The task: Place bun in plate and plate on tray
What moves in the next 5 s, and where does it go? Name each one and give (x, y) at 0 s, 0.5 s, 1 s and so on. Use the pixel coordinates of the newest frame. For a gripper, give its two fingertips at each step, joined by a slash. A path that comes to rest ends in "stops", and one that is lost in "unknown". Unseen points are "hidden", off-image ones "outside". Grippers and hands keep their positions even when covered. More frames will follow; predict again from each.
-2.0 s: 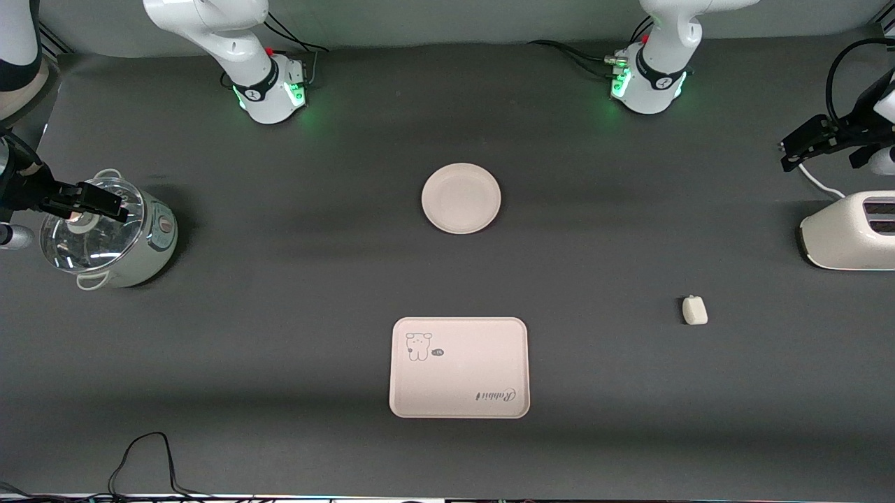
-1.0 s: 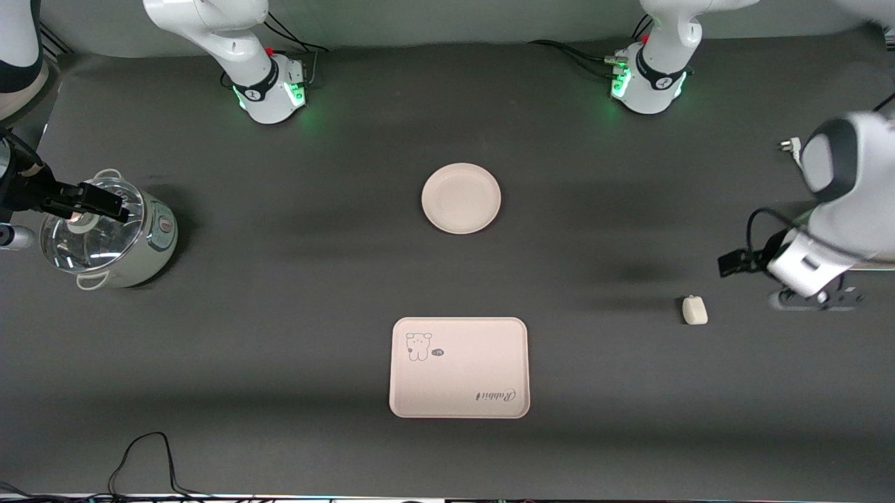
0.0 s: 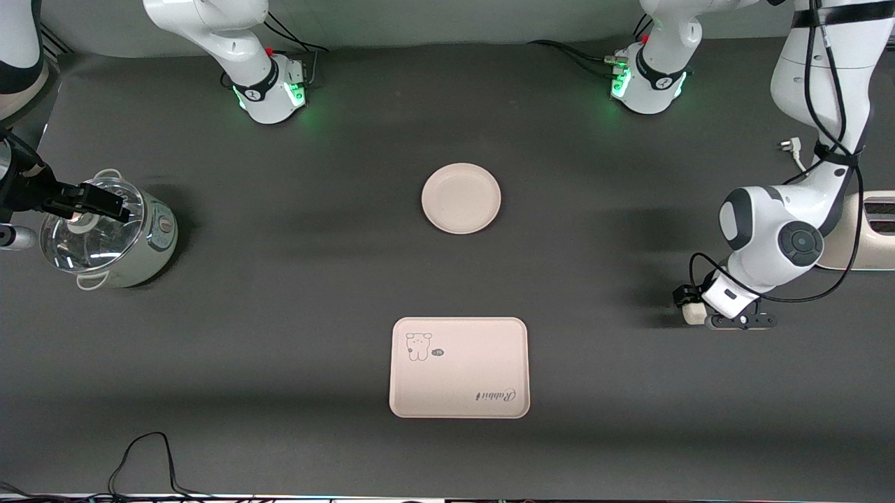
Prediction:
small white bun: (694, 310) (695, 311) (699, 305) (636, 246) (544, 204) hidden hidden hidden hidden (459, 201) (459, 201)
robot's left gripper: (679, 303)/(712, 303) (685, 304)/(702, 304) (688, 296)/(706, 296) (626, 238)/(647, 235) (518, 195)/(539, 191) (451, 200)/(468, 196) (448, 200)/(465, 196) (441, 201)/(475, 194) (473, 224)/(512, 215) (580, 247)/(625, 234) (669, 247)/(718, 233)
robot's right gripper: (75, 214)/(126, 217) (75, 214)/(126, 217) (74, 214)/(125, 218) (74, 214)/(125, 218) (74, 214)/(125, 218) (75, 214)/(126, 218) (75, 214)/(126, 218) (75, 214)/(126, 218) (76, 214)/(126, 218) (123, 209)/(172, 210) (246, 164)/(296, 166)

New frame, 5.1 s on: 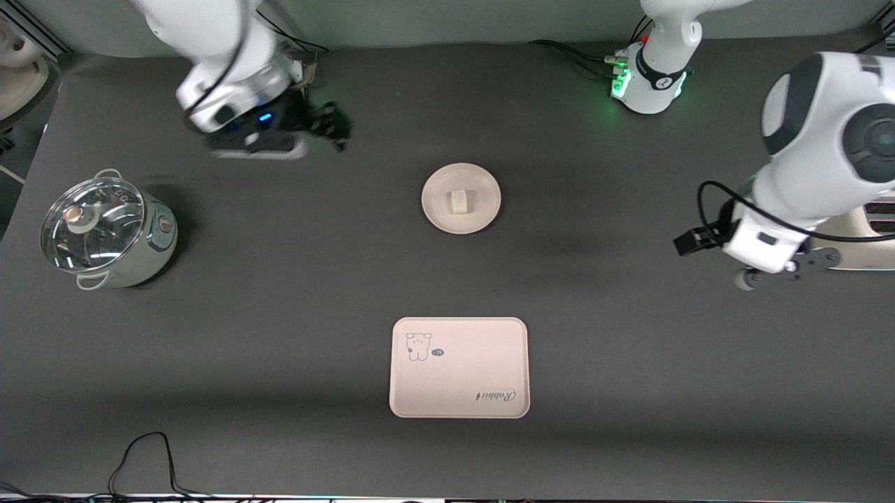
robot's left gripper: (685, 250)/(735, 235) (767, 241)/(823, 229) (761, 237)/(818, 227) (777, 221)/(837, 213) (771, 216)/(832, 211) (774, 216)/(835, 211) stops
robot's right gripper: (288, 147)/(338, 148) (379, 105)/(427, 103) (376, 118)/(422, 110) (386, 151)/(427, 144) (401, 184)/(438, 179) (404, 203)/(438, 199) (407, 207)/(439, 203) (418, 208)/(432, 206) (426, 207)/(429, 207) (429, 207)/(430, 207) (426, 197)/(428, 197)

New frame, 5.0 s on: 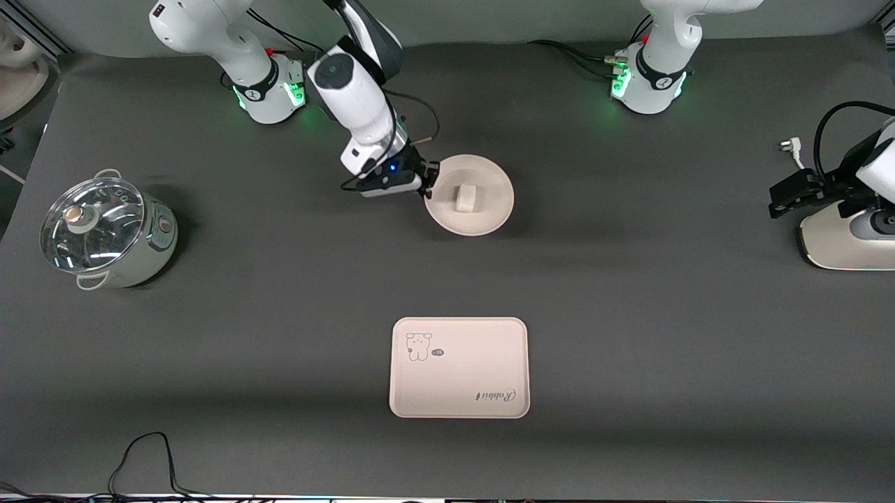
small white bun: (466, 197) (463, 193) (471, 243) (476, 314) (470, 363) (465, 367) stops
round cream plate: (468, 196) (467, 192) (475, 243) (479, 312) (475, 358) (469, 362) stops
robot's right gripper: (426, 198)/(428, 198) (423, 194)/(425, 194) (429, 242)/(431, 242) (431, 315)/(432, 315) (430, 355)/(432, 355) (428, 357)/(429, 357) (423, 361)/(427, 362) (412, 360)/(438, 364) (358, 330)/(397, 334) (259, 275)/(306, 278) (139, 233)/(189, 231)

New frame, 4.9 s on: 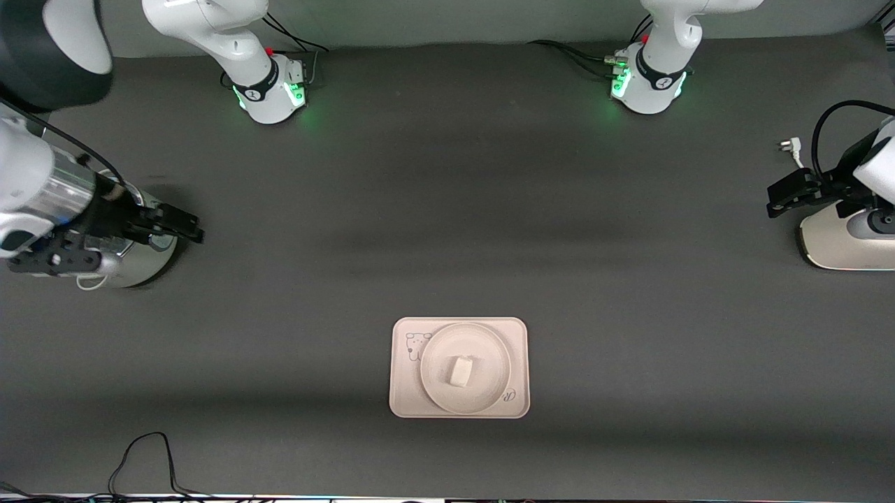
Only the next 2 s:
robot's right gripper: (152, 239)/(200, 238) (99, 226)/(152, 224) (70, 218)/(123, 217) stops

